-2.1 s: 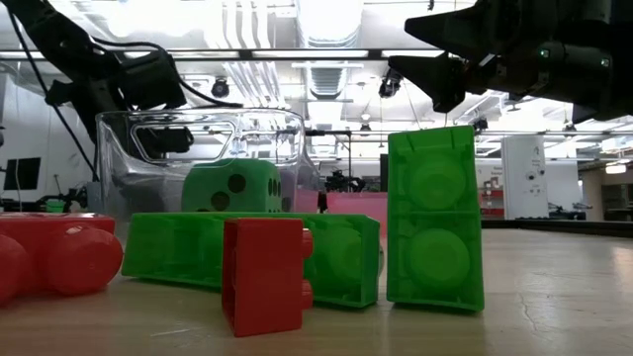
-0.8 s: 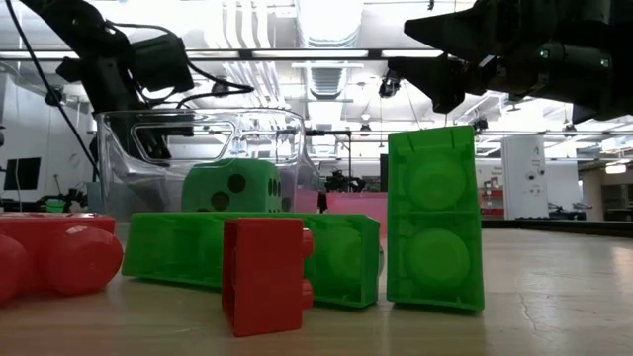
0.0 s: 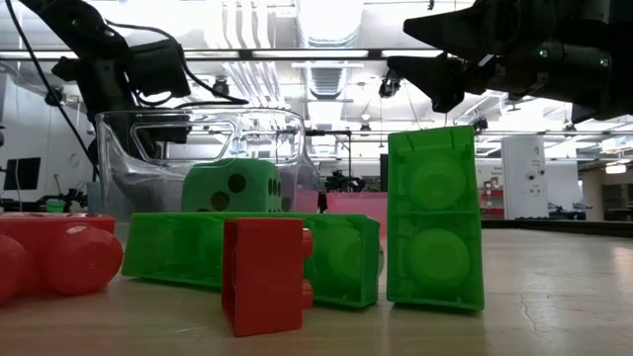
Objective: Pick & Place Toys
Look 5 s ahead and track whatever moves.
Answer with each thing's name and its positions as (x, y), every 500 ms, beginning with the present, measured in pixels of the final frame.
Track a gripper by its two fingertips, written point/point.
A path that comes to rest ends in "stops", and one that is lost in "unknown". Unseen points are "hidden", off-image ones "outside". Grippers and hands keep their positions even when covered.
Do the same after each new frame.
robot's left gripper: (153, 212)/(149, 216) (151, 220)/(144, 227) (144, 235)/(138, 243) (141, 231)/(138, 237) (154, 203)/(155, 204) (183, 144)/(188, 133) (161, 134)/(181, 133) (139, 150)/(163, 154) (136, 153)/(161, 157) (131, 154)/(162, 157) (138, 155)/(166, 156)

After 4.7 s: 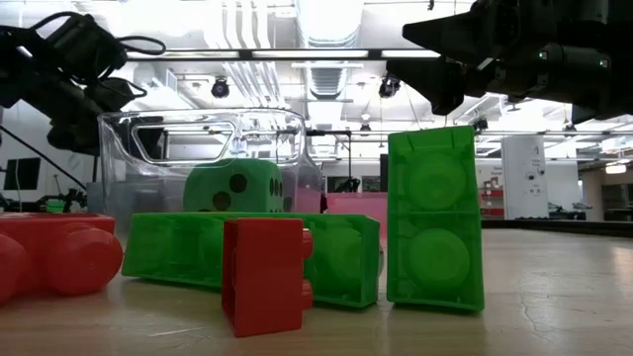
robot's left gripper: (128, 157)/(159, 160) (153, 153)/(177, 152) (193, 138)/(203, 119) (203, 94)/(183, 62) (172, 81)/(137, 50) (143, 64)/(87, 29) (150, 72)/(106, 40) (149, 82)/(105, 53) stops
robot's right gripper: (401, 34)/(386, 66) (401, 35)/(386, 67) (398, 29)/(383, 62) (392, 30)/(381, 62) (394, 39)/(381, 70) (393, 39)/(380, 70) (393, 41)/(380, 72) (393, 42)/(380, 72) (388, 41)/(377, 71) (388, 44)/(376, 74) (384, 44)/(373, 77)

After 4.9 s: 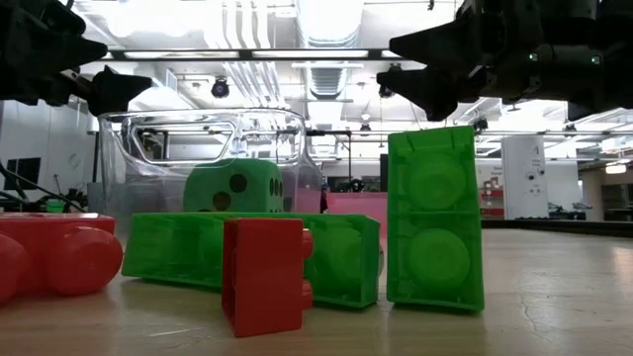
short green brick: (435, 218) (435, 218) (435, 218) (435, 218) (435, 218) (435, 218) (452, 220) (502, 206) (351, 15) hidden (282, 20)
robot's right gripper: (388, 47)/(376, 78) (360, 14)/(346, 72) outside/(416, 45) (440, 80)/(420, 130) (423, 149)/(412, 168) (430, 213)/(417, 205) (428, 209)/(421, 206) (480, 196)/(462, 192) outside outside outside/(314, 8)

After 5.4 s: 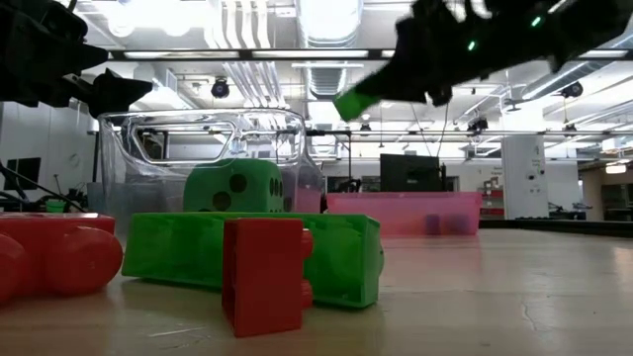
short green brick: (360, 101) (389, 176) (384, 222) (384, 222) (384, 222) (384, 222) (384, 222) hidden hidden hidden hidden
long green brick: (252, 256) (252, 256) (252, 256) (252, 256) (252, 256) (252, 256) (254, 257) (254, 257) (254, 257) (240, 248) (237, 235)
robot's right gripper: (356, 89)/(363, 94) (386, 165)/(395, 165) (382, 180)/(402, 178) (345, 131)/(359, 147) (363, 84)/(366, 124) (343, 205)/(356, 225) (353, 157)/(362, 204) (353, 223)/(365, 249) (323, 264)/(347, 276) (322, 265)/(335, 269) (315, 251)/(329, 255)

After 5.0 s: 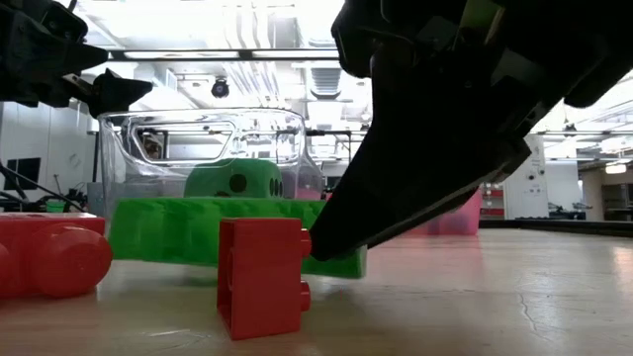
long green brick: (237, 235) hidden hidden (310, 26) (349, 102) (367, 160) (375, 179) (382, 198) (388, 214) stops
robot's right gripper: (315, 251)/(329, 255) outside outside (328, 38)/(331, 59) (367, 118)/(377, 121) (382, 174)/(392, 174) (391, 195)/(402, 193) (373, 179)/(391, 180) (345, 92)/(346, 116) (264, 13)/(265, 66) (95, 46)/(118, 99)

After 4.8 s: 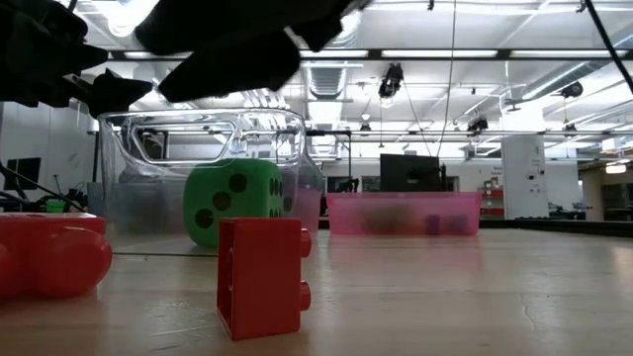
clear plastic bin: (210, 182) (202, 182) (195, 182) stops
green foam die: (233, 203) (224, 203) (215, 203) stops
robot's right gripper: (154, 39)/(170, 91) (50, 132)/(75, 155) outside/(11, 174) (21, 19)/(52, 88) outside/(92, 59) outside/(5, 13) outside/(2, 139) outside outside outside outside

